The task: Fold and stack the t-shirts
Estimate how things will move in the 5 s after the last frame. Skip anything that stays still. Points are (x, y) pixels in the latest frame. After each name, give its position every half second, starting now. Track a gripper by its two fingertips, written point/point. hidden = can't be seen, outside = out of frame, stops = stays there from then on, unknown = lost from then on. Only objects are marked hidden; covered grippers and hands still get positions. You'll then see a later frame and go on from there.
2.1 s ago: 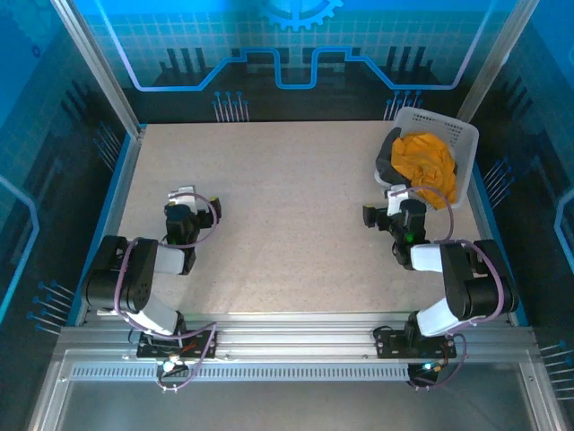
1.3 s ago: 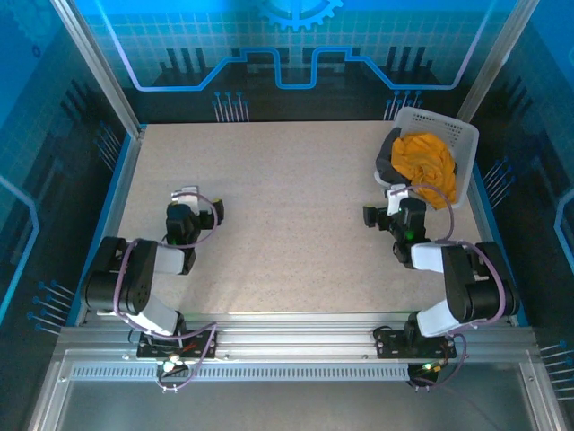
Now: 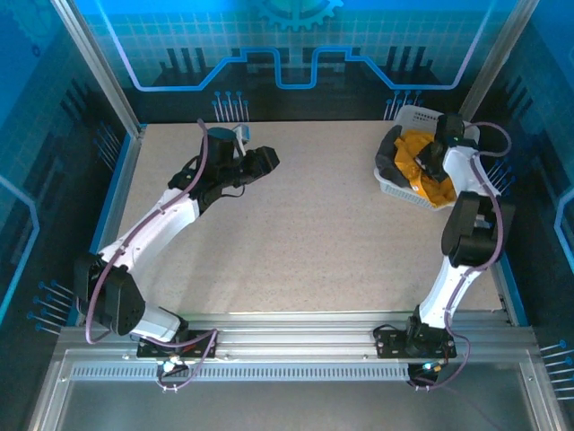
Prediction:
orange t-shirt: (427, 165) (405, 132) (367, 113) (263, 188) (251, 197) (251, 197) (252, 195) (254, 199) (255, 205) stops
robot's left gripper: (262, 159)/(274, 154) (264, 159)/(274, 155) (244, 158)/(256, 154) (189, 174)/(207, 164) (231, 237)/(246, 221) (245, 243)/(245, 243) (234, 224)/(234, 224) (174, 208)/(174, 208) (156, 207)/(166, 193) (205, 248)/(216, 234) (199, 234)/(206, 224)
robot's right gripper: (430, 165)/(431, 166) (442, 120)/(444, 122) (380, 56)/(382, 58) (241, 155)/(261, 163) (310, 184)/(325, 190) (308, 210)/(319, 216) (305, 217)/(305, 217) (344, 206)/(345, 207) (352, 203)/(353, 204) stops

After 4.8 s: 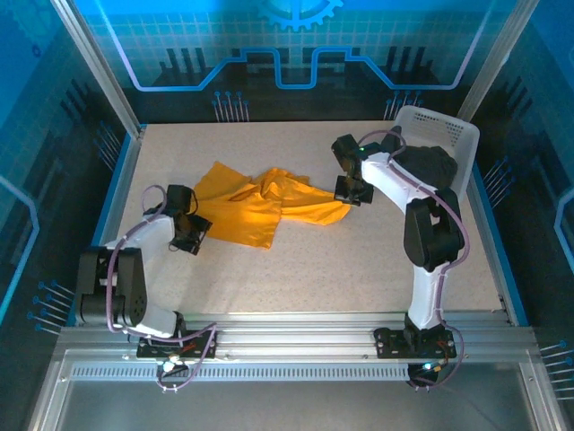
orange t-shirt: (257, 205) (257, 206) (251, 198) (255, 207) (259, 217) (260, 220) (257, 212) (247, 178) (246, 156) (245, 187) (242, 72)
robot's left gripper: (194, 242)/(203, 228) (203, 233)/(203, 233) (175, 204)/(175, 204) (159, 222)/(159, 221) (158, 224)/(159, 224) (159, 224)/(159, 224) (163, 223)/(163, 222) (144, 132)/(144, 132) (73, 104)/(73, 104) (132, 85)/(132, 85) (98, 31)/(98, 31)
robot's right gripper: (352, 199)/(353, 199) (352, 201)/(352, 201) (360, 159)/(361, 159) (385, 242)/(395, 245) (373, 247)/(383, 258) (366, 259)/(374, 265) (364, 240)/(365, 240) (371, 115)/(372, 116) (418, 101)/(419, 102) (360, 81)/(361, 81) (396, 35)/(396, 35)

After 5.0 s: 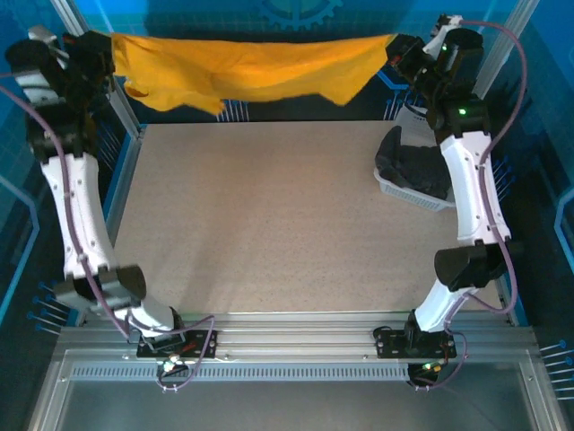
orange t-shirt: (242, 72) (257, 170) (246, 181) (247, 191) (257, 204) (261, 208) (261, 208) (259, 212) (257, 215) stops
robot's left gripper: (98, 32)/(97, 32) (155, 209)/(159, 192) (183, 233)/(186, 228) (198, 250)/(201, 246) (197, 274)/(201, 268) (189, 281)/(197, 269) (195, 280)/(201, 271) (195, 277)/(195, 276) (190, 298)/(194, 293) (192, 296)/(193, 295) (188, 290)/(188, 289)
robot's right gripper: (396, 36)/(397, 36) (375, 190)/(384, 200) (324, 199)/(330, 201) (334, 214)/(339, 216) (361, 237)/(368, 240) (371, 232)/(381, 237) (371, 238)/(380, 243) (380, 245)/(389, 251) (381, 256)/(389, 262) (375, 257)/(383, 263) (371, 257)/(380, 264)

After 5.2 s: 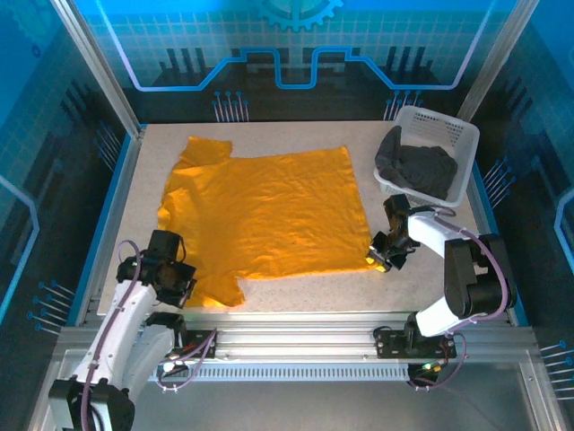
orange t-shirt: (253, 219) (252, 217) (252, 217) (253, 218) (253, 218) (253, 218) (253, 218) (254, 216) (255, 209) (257, 199) (257, 198)
robot's left gripper: (187, 285)/(187, 285) (183, 238)/(184, 238) (183, 244)/(186, 240) (185, 276)/(191, 268) (187, 275)/(192, 269) (187, 282)/(190, 278) (182, 275)/(183, 274) (178, 266)/(179, 266) (173, 220)/(173, 220) (163, 185)/(164, 185) (165, 182)/(165, 182)
robot's right gripper: (373, 259)/(378, 264) (370, 235)/(371, 235) (368, 231)/(369, 231) (372, 254)/(373, 254) (372, 254)/(373, 255) (372, 253)/(372, 254) (372, 253)/(372, 253) (371, 253)/(372, 253) (367, 228)/(368, 228) (362, 209)/(363, 209) (361, 202)/(361, 202)

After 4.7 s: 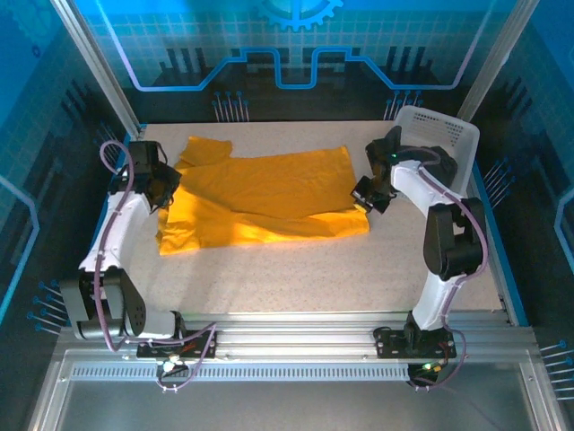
robot's left gripper: (165, 181)/(165, 181) (166, 184)/(166, 183) (167, 184)/(168, 184) (164, 184)/(168, 180) (144, 236)/(154, 220) (155, 258)/(160, 247) (154, 248)/(154, 248) (150, 246)/(150, 246) stops
robot's right gripper: (362, 205)/(362, 205) (361, 201)/(361, 201) (361, 198)/(362, 198) (361, 195)/(363, 197) (362, 206)/(375, 216) (357, 226)/(367, 236) (367, 229)/(367, 229) (373, 224)/(373, 224) (366, 225)/(372, 230) (364, 224)/(365, 224) (378, 217)/(379, 218)

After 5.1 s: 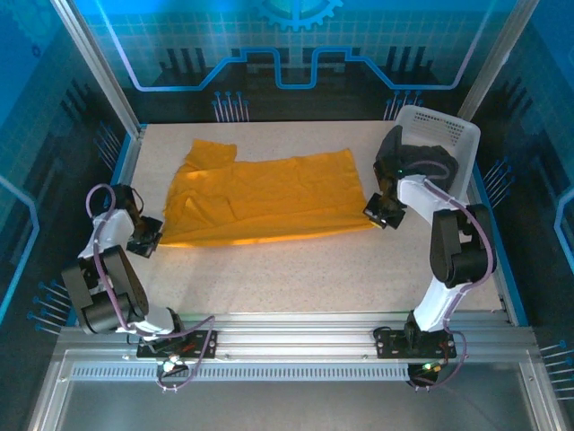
orange t-shirt: (261, 198) (268, 216) (268, 218) (268, 218) (268, 218) (268, 218) (268, 218) (268, 218) (268, 218) (266, 220) (264, 224)
robot's left gripper: (150, 243)/(150, 243) (157, 268)/(158, 268) (149, 264)/(156, 253) (220, 203)/(227, 198) (228, 207)/(235, 206) (224, 214)/(229, 214) (225, 205)/(225, 205) (220, 201)/(235, 202) (174, 249)/(180, 246) (167, 264)/(169, 260) (160, 267)/(162, 263)
robot's right gripper: (380, 220)/(380, 221) (386, 246)/(387, 246) (384, 239)/(395, 246) (319, 200)/(332, 205) (313, 197)/(325, 202) (313, 198)/(324, 203) (312, 198)/(324, 203) (313, 198)/(323, 204) (338, 228)/(346, 232) (347, 238)/(356, 241) (342, 251)/(352, 253)

